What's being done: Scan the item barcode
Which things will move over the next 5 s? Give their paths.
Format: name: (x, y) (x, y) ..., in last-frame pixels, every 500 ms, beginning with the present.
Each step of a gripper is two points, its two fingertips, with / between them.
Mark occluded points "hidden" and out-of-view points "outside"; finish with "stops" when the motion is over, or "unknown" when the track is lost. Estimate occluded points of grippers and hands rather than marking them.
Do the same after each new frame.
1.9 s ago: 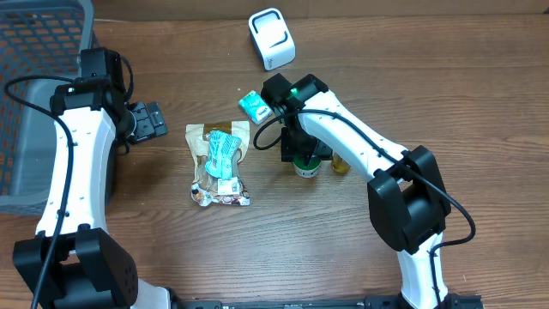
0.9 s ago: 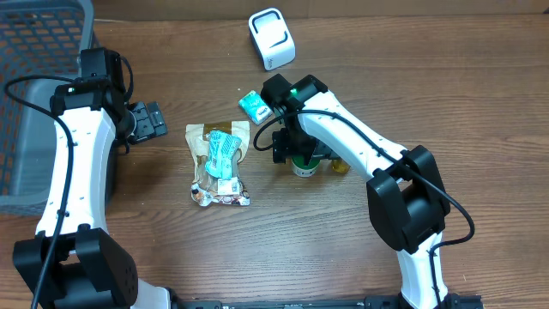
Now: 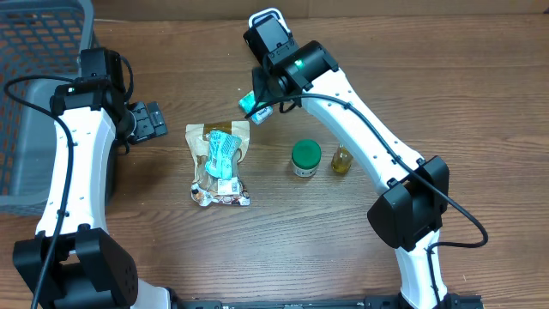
small teal tissue packet: (255, 107) (255, 107) (255, 107) hidden hidden (255, 112) (254, 123) (251, 148) (251, 165) (257, 168) (252, 162)
robot's right gripper: (266, 87)/(280, 86) (256, 85)/(264, 83) (250, 95)/(265, 90) (243, 107)/(257, 100) (246, 117)/(259, 110) (257, 117)/(260, 115) (264, 123)/(264, 123) (253, 150)/(253, 150) (247, 160)/(247, 160) (259, 163)/(259, 163) (255, 153)/(255, 153)

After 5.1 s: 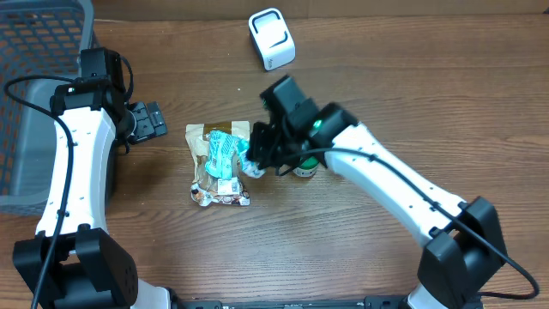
small teal tissue packet: (250, 160) (247, 164) (249, 167) (251, 167) (252, 171) stops
robot's right gripper: (251, 157)/(251, 157) (249, 162)/(249, 162) (252, 165)/(252, 165) (255, 166)/(255, 166) (255, 166)/(255, 166) (253, 165)/(259, 169) (255, 166)/(269, 169) (276, 151)/(313, 152) (283, 150)/(323, 152) stops

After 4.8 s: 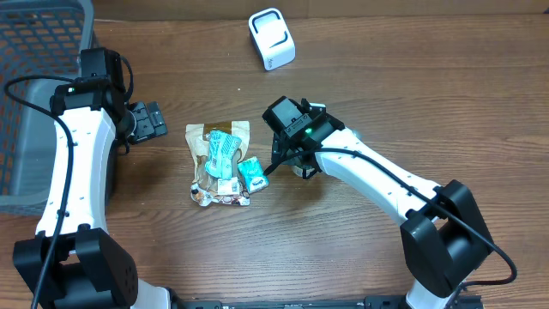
white jar with green lid: (305, 159) (305, 159) (303, 159) (298, 162) (293, 168) stops
robot's right gripper: (286, 151)/(326, 155) (291, 152)/(322, 156) (294, 153)/(320, 157) (287, 156)/(314, 160) (280, 170)/(305, 165) (271, 169)/(307, 164) (278, 166)/(305, 167) (272, 164)/(312, 161) stops

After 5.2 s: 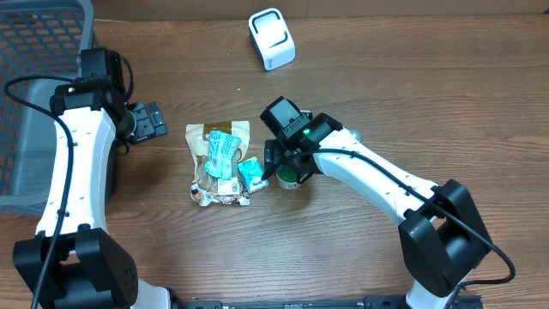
white jar with green lid: (290, 171) (290, 171) (297, 173) (300, 176) (301, 177) (302, 176) (303, 175) (289, 180) (280, 191) (275, 199) (280, 188)
robot's right gripper: (273, 162)/(309, 162) (275, 166)/(308, 166) (287, 171)/(313, 172) (291, 177)/(321, 179) (287, 176)/(323, 177) (291, 179)/(319, 180) (296, 181)/(322, 181) (273, 178)/(299, 179) (268, 192)/(295, 193) (261, 198)/(287, 201) (266, 185)/(290, 194)

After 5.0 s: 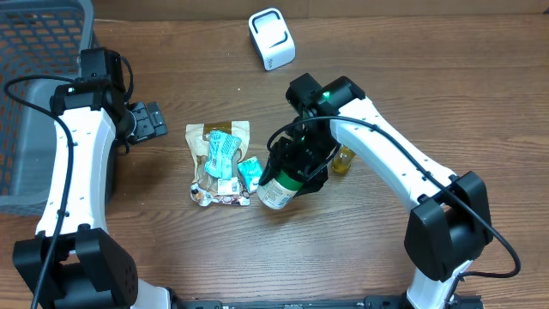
white jar with green lid: (280, 188) (279, 188) (294, 170) (301, 158) (299, 162) (296, 166) (295, 166) (295, 166) (296, 166) (301, 168) (304, 172)
robot's right gripper: (266, 185)/(290, 194) (264, 184)/(288, 194) (284, 163)/(309, 168) (289, 154)/(312, 161) (291, 158)/(314, 165) (280, 161)/(316, 167) (280, 166)/(319, 165) (279, 165)/(314, 159) (283, 170)/(315, 162) (293, 174)/(317, 169) (288, 175)/(325, 169)

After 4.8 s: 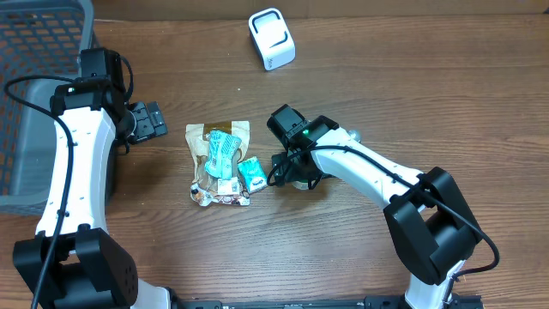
white jar with green lid: (303, 172) (305, 173) (304, 173) (303, 173) (302, 173) (303, 173) (292, 178) (282, 192) (275, 204) (273, 204) (270, 205)
robot's right gripper: (285, 177)/(323, 170) (294, 173)/(325, 170) (294, 177)/(321, 173) (291, 179)/(319, 175) (290, 175)/(319, 170) (294, 175)/(317, 171) (287, 178)/(311, 176) (266, 196)/(289, 200) (261, 201)/(284, 207) (260, 201)/(283, 207) (257, 201)/(280, 209)

